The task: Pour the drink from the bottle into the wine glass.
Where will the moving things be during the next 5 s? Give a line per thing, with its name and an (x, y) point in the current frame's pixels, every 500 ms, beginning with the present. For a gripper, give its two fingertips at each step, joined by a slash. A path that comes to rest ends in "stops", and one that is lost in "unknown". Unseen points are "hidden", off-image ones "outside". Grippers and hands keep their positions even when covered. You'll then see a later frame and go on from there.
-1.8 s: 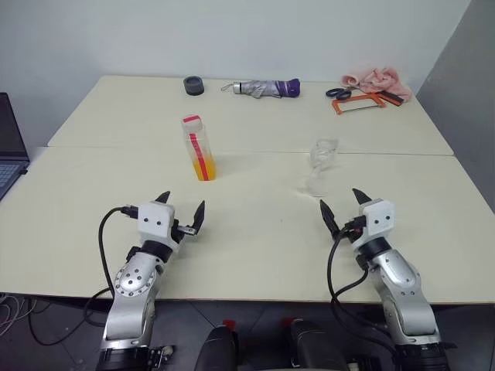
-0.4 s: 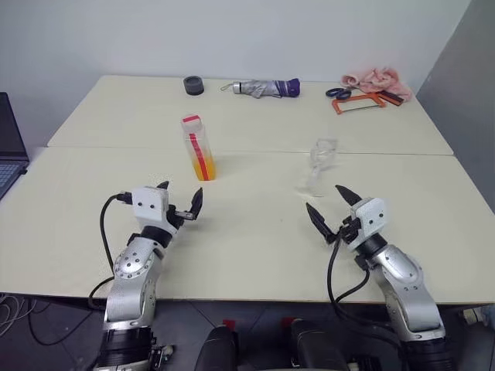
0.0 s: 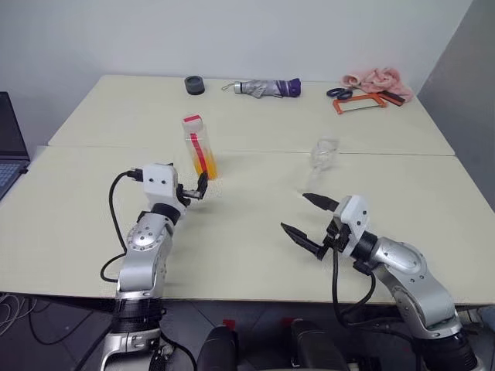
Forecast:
clear bottle of orange drink: (200, 151) (200, 151) (200, 151) (200, 151) (200, 151) (201, 150) (202, 150) (222, 155) (272, 192) (281, 201) (283, 204)
bottle cap with red stripe: (192, 123) (192, 123) (192, 123) (192, 123) (192, 123) (193, 122) (196, 121) (216, 125) (274, 162) (285, 175) (289, 180)
left gripper: (172, 163)/(207, 169) (177, 150)/(213, 153) (179, 140)/(216, 142) (179, 130)/(217, 132) (178, 125)/(215, 127) (181, 125)/(212, 127) (187, 127)/(210, 128) (211, 130)/(232, 133) (287, 169)/(295, 185) (295, 183)/(302, 200) (299, 189)/(305, 205)
right gripper: (281, 223)/(302, 194) (277, 223)/(297, 192) (276, 219)/(295, 188) (274, 215)/(293, 184) (273, 214)/(292, 183) (274, 212)/(293, 180) (275, 209)/(294, 178) (282, 204)/(303, 173) (297, 205)/(322, 172) (273, 193)/(297, 161) (268, 182)/(285, 160)

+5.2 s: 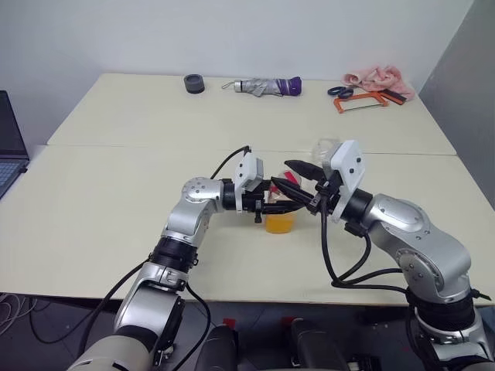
clear bottle of orange drink: (283, 203) (282, 212) (278, 195) (281, 190) (280, 191) (278, 195) (281, 194) (282, 196) (281, 200) stops
bottle cap with red stripe: (289, 180) (289, 190) (284, 171) (286, 165) (285, 167) (282, 172) (285, 168) (288, 171) (287, 176) (286, 182) (288, 177)
left gripper: (299, 189)/(306, 205) (299, 198)/(303, 216) (294, 178)/(301, 197) (295, 172)/(303, 189) (295, 175)/(302, 192) (294, 180)/(299, 198) (297, 179)/(302, 196) (298, 181)/(303, 199) (298, 186)/(302, 204) (298, 192)/(300, 210) (297, 187)/(302, 205)
right gripper: (271, 178)/(284, 162) (274, 196)/(278, 173) (272, 189)/(294, 158) (265, 172)/(292, 152) (261, 173)/(284, 154) (261, 180)/(275, 159) (271, 190)/(293, 162) (265, 169)/(295, 147) (266, 178)/(285, 155) (270, 191)/(274, 168) (269, 188)/(279, 160)

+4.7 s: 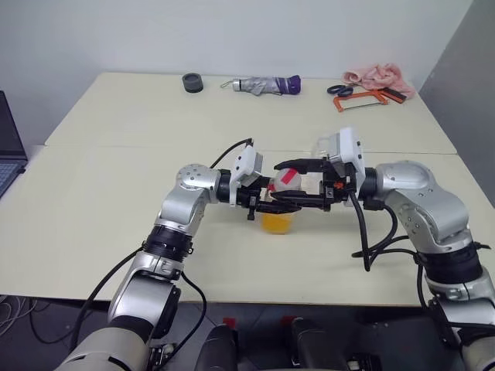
bottle cap with red stripe: (288, 179) (287, 175) (287, 171) stops
left gripper: (298, 190)/(302, 208) (297, 186)/(302, 203) (296, 181)/(302, 199) stops
right gripper: (270, 194)/(274, 167) (269, 184)/(282, 156) (268, 174)/(290, 144) (276, 175)/(300, 147) (288, 182)/(310, 153) (269, 177)/(292, 146) (271, 173)/(295, 145) (276, 177)/(299, 149) (275, 183)/(297, 156) (272, 184)/(293, 158) (267, 180)/(286, 155)

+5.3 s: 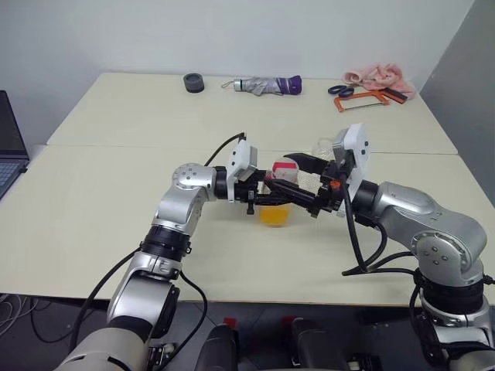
clear bottle of orange drink: (278, 196) (277, 196) (276, 195) (274, 192) (271, 190) (258, 181) (221, 162) (174, 151) (163, 153) stops
bottle cap with red stripe: (285, 170) (284, 169) (295, 162) (351, 168) (404, 238) (407, 246) (408, 250) stops
left gripper: (293, 180)/(299, 198) (293, 181)/(299, 199) (293, 180)/(298, 197) (290, 174)/(296, 191) (286, 171)/(293, 188) (268, 160)/(278, 176) (223, 140)/(239, 151) (166, 128)/(186, 134) (155, 133)/(179, 138) (151, 146)/(185, 151) (148, 163)/(181, 167)
right gripper: (264, 181)/(283, 156) (266, 173)/(281, 155) (278, 163)/(293, 148) (335, 166)/(353, 154) (387, 234)/(408, 226) (378, 239)/(410, 224) (337, 215)/(366, 192) (238, 201)/(259, 172) (227, 199)/(247, 170) (228, 203)/(248, 175) (233, 210)/(253, 181)

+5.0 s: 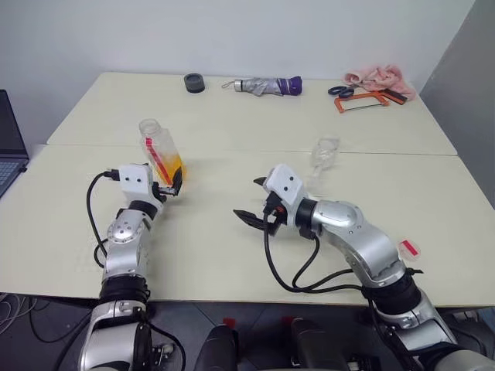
clear wine glass: (320, 165) (320, 165) (319, 164) (317, 163) (315, 160) (306, 146) (297, 131) (298, 139) (309, 165) (286, 156) (263, 157)
left gripper: (148, 163)/(181, 167) (154, 191)/(185, 199) (190, 197)/(212, 213) (215, 197)/(232, 220) (230, 196)/(244, 224) (225, 194)/(240, 220) (220, 192)/(237, 217) (218, 190)/(234, 215) (217, 190)/(233, 215) (203, 175)/(224, 197) (194, 169)/(220, 193)
right gripper: (233, 210)/(253, 181) (252, 193)/(276, 169) (281, 173)/(302, 164) (295, 168)/(311, 171) (301, 163)/(313, 172) (295, 157)/(305, 161) (290, 151)/(298, 151) (290, 160)/(296, 159) (294, 182)/(300, 180) (275, 174)/(282, 173) (255, 173)/(261, 172)

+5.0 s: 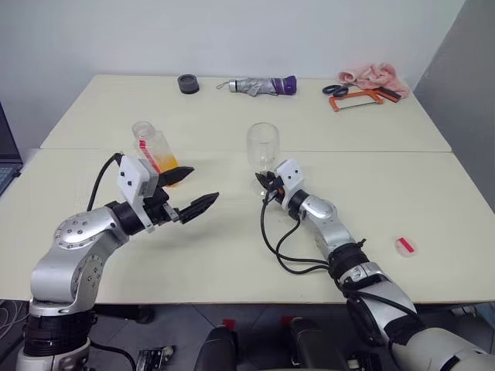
clear bottle of orange drink: (163, 153) (163, 153) (163, 153) (163, 153) (163, 153) (163, 153) (163, 153) (163, 153) (161, 153) (177, 139) (217, 117)
left gripper: (194, 169)/(220, 193) (190, 171)/(215, 196) (191, 167)/(217, 192) (194, 180)/(220, 201) (146, 199)/(181, 202) (138, 174)/(172, 182) (138, 157)/(171, 164) (140, 146)/(172, 154) (149, 140)/(173, 148) (166, 128)/(188, 136) (211, 107)/(230, 117)
right gripper: (255, 173)/(261, 172) (252, 178)/(264, 172) (249, 189)/(270, 172) (275, 207)/(295, 187) (272, 232)/(291, 201) (266, 236)/(283, 202) (260, 233)/(277, 198) (257, 237)/(273, 200) (255, 233)/(272, 196) (260, 215)/(280, 181) (261, 192)/(287, 162)

